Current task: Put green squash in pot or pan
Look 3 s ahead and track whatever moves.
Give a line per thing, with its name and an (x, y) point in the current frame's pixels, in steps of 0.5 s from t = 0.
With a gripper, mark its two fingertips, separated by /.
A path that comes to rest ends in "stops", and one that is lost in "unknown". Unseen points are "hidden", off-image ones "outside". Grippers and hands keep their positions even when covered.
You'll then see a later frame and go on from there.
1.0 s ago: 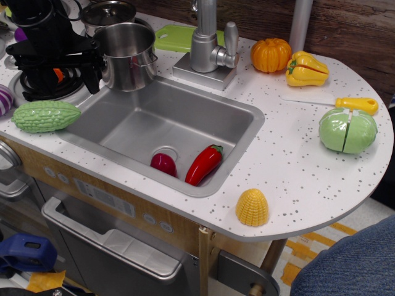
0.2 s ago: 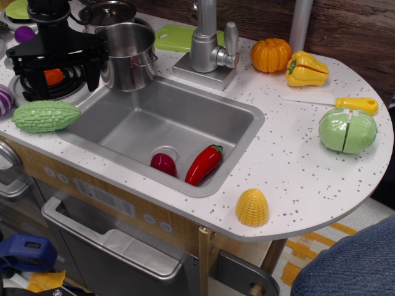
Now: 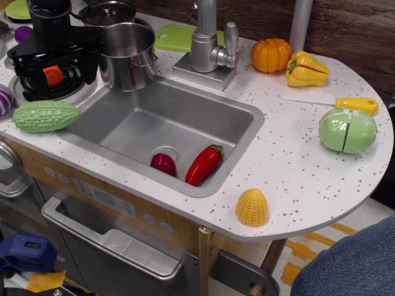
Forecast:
bumpy green squash: (46, 117) (46, 117) (46, 117) (46, 115) (48, 104) (55, 78) (63, 53)
black robot gripper: (44, 99)/(90, 84) (44, 104)/(75, 80) (39, 118)/(62, 90) (43, 129)/(63, 101) (46, 125)/(67, 99) (50, 98)/(76, 76) (53, 70)/(85, 53)

